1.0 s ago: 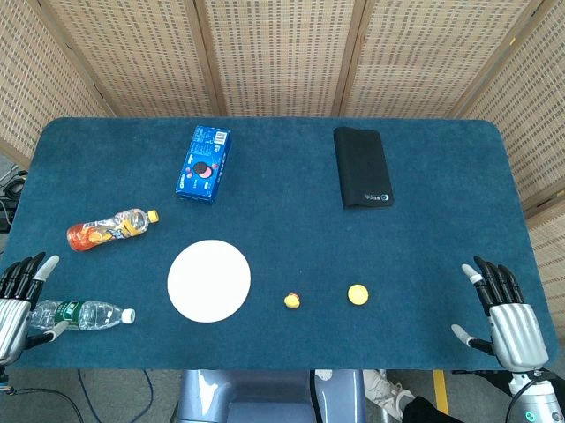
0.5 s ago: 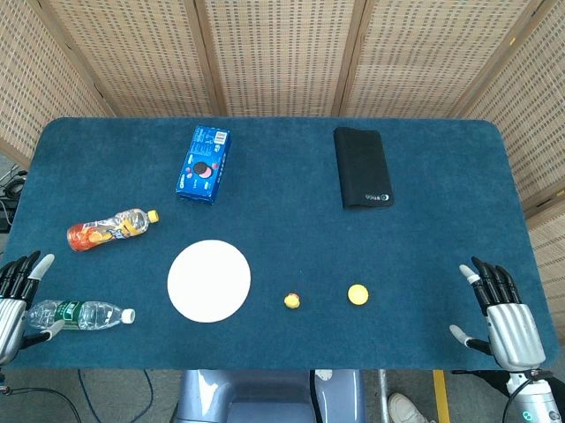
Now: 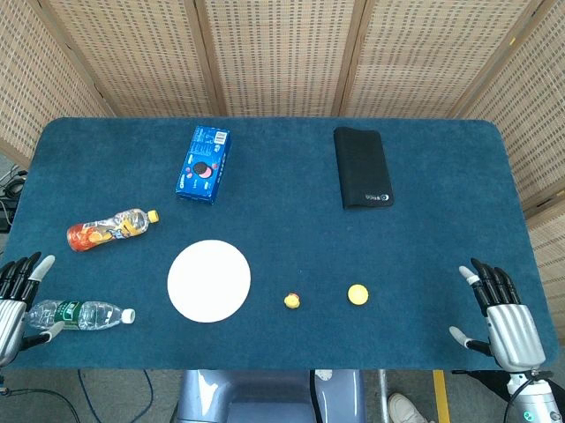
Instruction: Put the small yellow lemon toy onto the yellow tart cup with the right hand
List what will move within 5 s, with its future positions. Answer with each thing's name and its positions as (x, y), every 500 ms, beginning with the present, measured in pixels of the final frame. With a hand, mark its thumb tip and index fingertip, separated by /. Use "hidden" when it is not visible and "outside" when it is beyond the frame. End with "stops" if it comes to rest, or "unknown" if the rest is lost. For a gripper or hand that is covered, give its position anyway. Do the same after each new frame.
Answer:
small yellow lemon toy: (292, 300) (292, 300) (292, 300) (292, 300) (292, 300) (292, 300) (292, 300) (293, 302) (300, 301) (316, 289) (344, 289)
right robot hand: (450, 329)/(460, 268) (424, 320)/(424, 268) (362, 325)/(355, 289) (319, 325)/(310, 299) (301, 319)/(294, 296) (293, 313)/(286, 292) (292, 314)/(284, 290) (293, 313)/(287, 293) (300, 310)/(297, 293) (316, 298)/(313, 281) (343, 299)/(341, 281)

